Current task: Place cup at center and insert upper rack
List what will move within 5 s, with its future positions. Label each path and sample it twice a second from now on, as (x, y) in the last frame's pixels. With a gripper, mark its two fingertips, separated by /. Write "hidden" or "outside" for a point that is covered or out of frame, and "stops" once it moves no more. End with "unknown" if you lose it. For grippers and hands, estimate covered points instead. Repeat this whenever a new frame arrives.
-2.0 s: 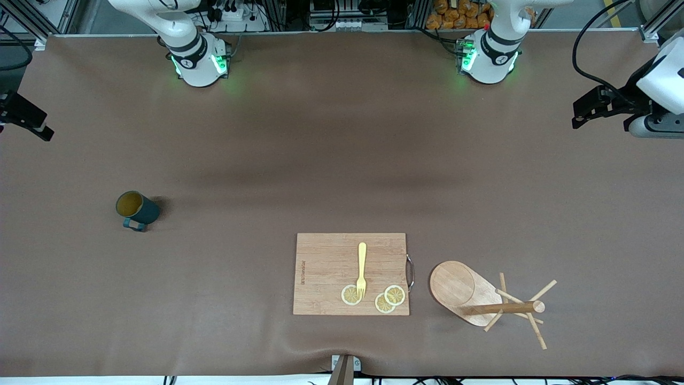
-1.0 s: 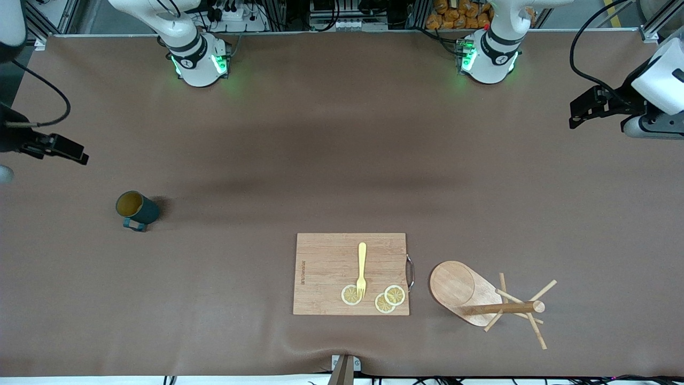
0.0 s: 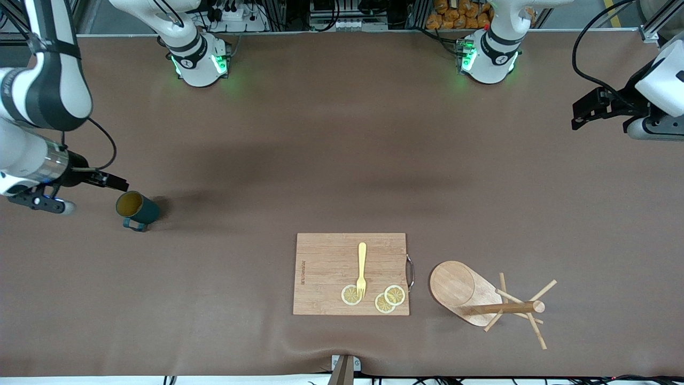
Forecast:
dark teal mug: (138, 211) (138, 211) (138, 211) (138, 211) (140, 210) (144, 208) (161, 205) (198, 197) (240, 185) (282, 177) (323, 172)
robot's left gripper: (574, 126)/(622, 129) (575, 127)/(622, 129) (577, 128)/(624, 129) (574, 130)/(620, 132) (572, 133)/(618, 135) (572, 133)/(618, 136) (574, 134)/(620, 136) (574, 134)/(620, 136) (574, 134)/(620, 136) (565, 138)/(610, 141) (563, 144)/(608, 147)
robot's right gripper: (94, 180)/(124, 187) (112, 189)/(139, 196) (123, 194)/(146, 200) (136, 200)/(154, 205) (143, 202)/(150, 205) (146, 204)/(147, 205) (166, 204)/(167, 204) (199, 200)/(200, 200) (246, 187)/(247, 188) (291, 174)/(292, 174) (337, 178)/(337, 179)

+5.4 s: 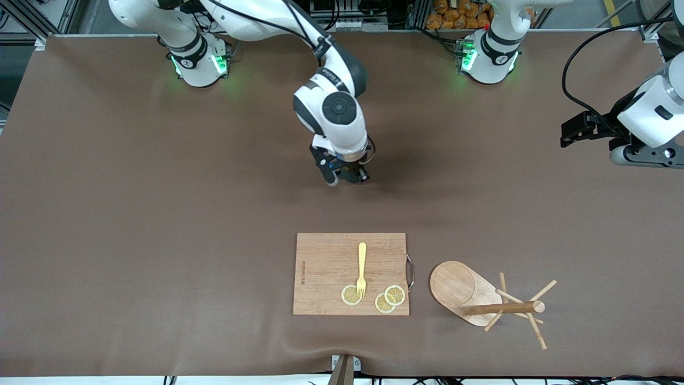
dark teal mug: (353, 169) (362, 159) stops
robot's left gripper: (563, 144)/(608, 147) (562, 144)/(607, 147) (562, 144)/(607, 147) (562, 144)/(607, 147) (561, 144)/(606, 147) (557, 143)/(600, 147) (554, 143)/(597, 147) (535, 143)/(578, 147) (489, 140)/(531, 143) (425, 132)/(465, 136) (379, 128)/(417, 130)
robot's right gripper: (357, 172)/(357, 173) (366, 160)/(367, 161) (370, 160)/(371, 161) (370, 160)/(371, 161) (368, 156)/(375, 167) (363, 146)/(376, 169) (347, 142)/(361, 170) (306, 146)/(323, 174) (252, 147)/(274, 176) (181, 148)/(208, 172) (112, 142)/(147, 156)

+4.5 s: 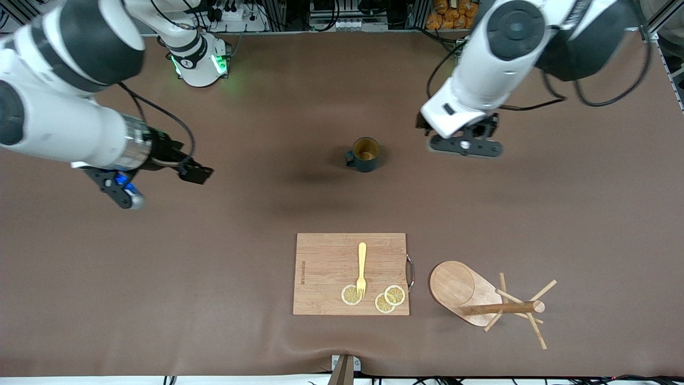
robot's left gripper: (429, 133)/(469, 137) (382, 128)/(420, 130) (339, 132)/(374, 129) (317, 139)/(347, 131) (313, 144)/(339, 132) (317, 147)/(341, 134) (327, 159)/(350, 147) (326, 167)/(350, 156) (330, 176)/(355, 165) (339, 181)/(353, 175) (345, 182)/(346, 181)
robot's right gripper: (185, 148)/(212, 172) (117, 143)/(151, 158) (60, 123)/(103, 130) (49, 123)/(94, 128) (32, 128)/(78, 131) (29, 134)/(75, 137) (26, 140)/(73, 144) stops

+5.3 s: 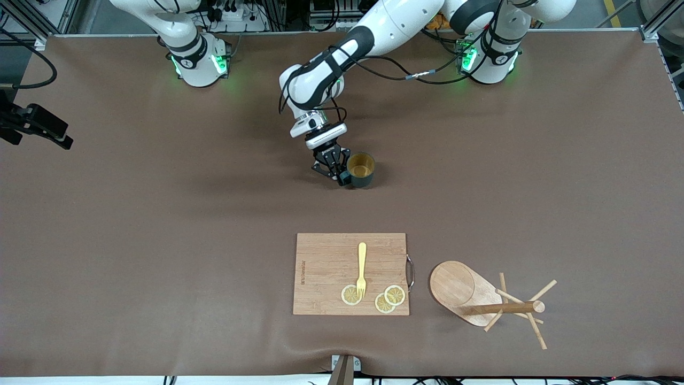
dark teal mug: (360, 170) (366, 175) (373, 182) (383, 196) (393, 213) (403, 232) (417, 261) (434, 275) (458, 281) (475, 286) (479, 288)
robot's left gripper: (342, 185)/(344, 184) (344, 189)/(346, 188) (349, 197)/(351, 196) (349, 204)/(350, 203) (354, 213)/(356, 212) (386, 253)/(386, 251) (403, 286)/(403, 284) (417, 295)/(417, 293) (436, 301)/(436, 299) (465, 311)/(464, 309) (470, 314)/(470, 311)

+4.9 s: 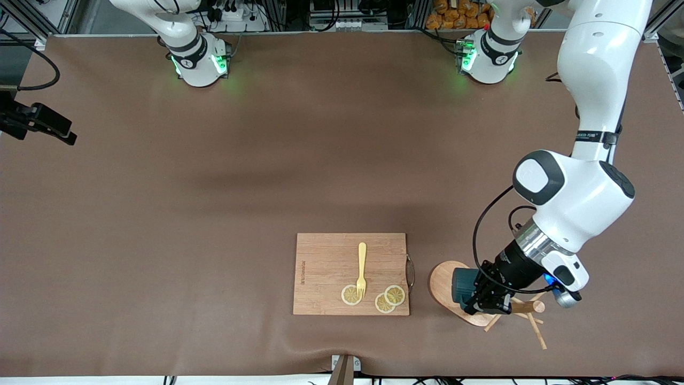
dark teal mug: (478, 288) (485, 290) (490, 290) (494, 290) (494, 287) (491, 282) stops
robot's left gripper: (468, 313)/(468, 311) (476, 315)/(475, 313) (488, 317)/(488, 315) (491, 317)/(490, 314) (498, 322)/(494, 310) (508, 328)/(496, 293) (519, 319)/(508, 283) (515, 294)/(517, 261) (530, 249)/(546, 223) (530, 216)/(559, 200) (518, 186)/(555, 175)

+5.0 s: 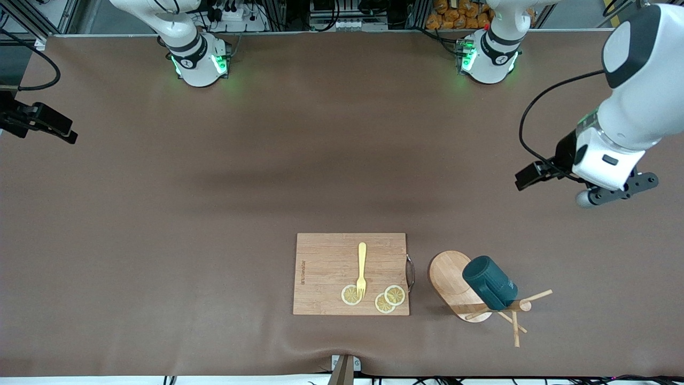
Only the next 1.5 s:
robot's left gripper: (519, 186)/(555, 175) (543, 159)/(586, 156) (555, 133)/(601, 138) (561, 123)/(608, 128)

